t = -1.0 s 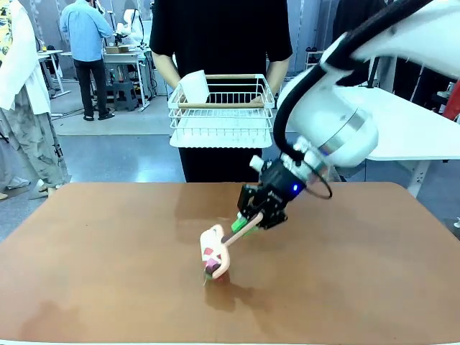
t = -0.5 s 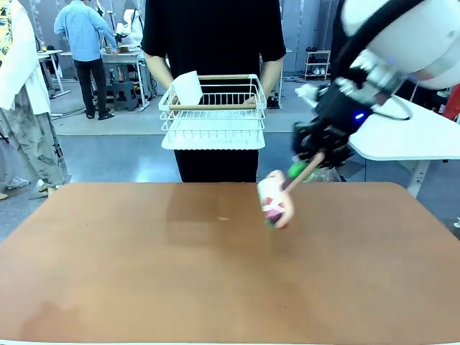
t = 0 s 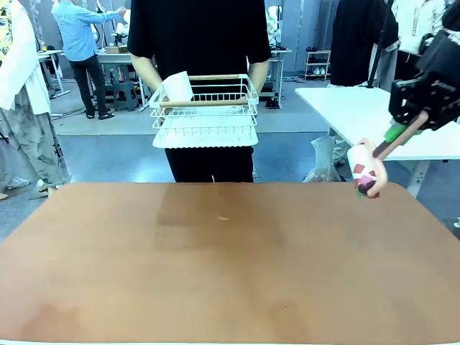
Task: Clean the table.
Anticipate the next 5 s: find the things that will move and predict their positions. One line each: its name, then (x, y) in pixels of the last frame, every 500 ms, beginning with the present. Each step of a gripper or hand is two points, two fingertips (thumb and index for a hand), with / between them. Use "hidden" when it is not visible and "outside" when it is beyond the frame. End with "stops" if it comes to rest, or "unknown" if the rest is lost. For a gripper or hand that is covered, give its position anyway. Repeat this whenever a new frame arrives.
pink lint roller: (378, 160) (375, 163) (374, 163) (374, 163) (374, 163) (374, 163) (374, 163) (373, 161) (367, 139) (370, 154) (371, 191)
white wire dish rack: (205, 114) (211, 118) (219, 129) (222, 163) (223, 203) (225, 219) stops
human hand on the left: (175, 98)/(170, 109) (179, 103)/(174, 114) (186, 111)/(179, 125) (183, 134)/(173, 146) (177, 160)/(165, 170) (178, 172)/(168, 185) (175, 171)/(169, 178) (185, 173)/(181, 180) (193, 171)/(189, 178) (191, 168)/(186, 175) (177, 165)/(172, 173)
human hand on the right: (234, 103)/(245, 110) (239, 108)/(250, 115) (248, 115)/(260, 125) (253, 139)/(268, 146) (257, 167)/(275, 170) (272, 176)/(286, 184) (279, 170)/(284, 177) (289, 175)/(293, 179) (282, 172)/(286, 178) (279, 171)/(283, 176) (247, 168)/(253, 175)
robot's right gripper: (398, 142)/(388, 139) (395, 146)/(386, 143) (395, 146)/(385, 143) (395, 146)/(385, 143) (395, 146)/(385, 143) (395, 146)/(385, 143) (395, 146)/(385, 143) (394, 145)/(385, 142) (383, 124)/(376, 117) (383, 148)/(381, 141) (381, 187)/(379, 180)

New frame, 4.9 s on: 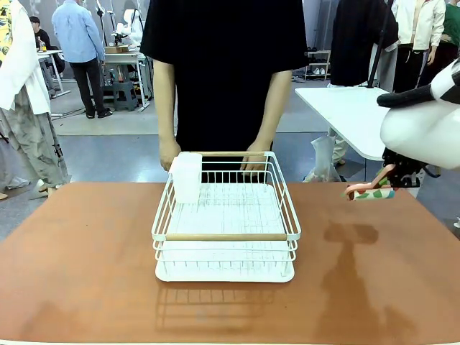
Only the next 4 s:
pink lint roller: (373, 188) (364, 203) (364, 211) (365, 215) (367, 225) stops
human hand on the left: (178, 165)/(172, 172) (177, 166)/(172, 173) (177, 167)/(172, 174) (179, 166)/(173, 173) (183, 166)/(177, 173) (185, 167)/(180, 174) (187, 168)/(182, 175) (189, 169)/(184, 176) (191, 170)/(186, 177)
human hand on the right: (241, 169)/(248, 176) (270, 165)/(275, 171) (258, 169)/(263, 176) (260, 167)/(265, 174) (266, 165)/(271, 171) (269, 165)/(274, 172) (272, 167)/(277, 175) (275, 170)/(280, 177) (278, 173)/(283, 180)
robot's right gripper: (383, 183)/(381, 176) (376, 197)/(373, 190) (380, 208)/(370, 185) (389, 210)/(376, 182) (405, 202)/(382, 174) stops

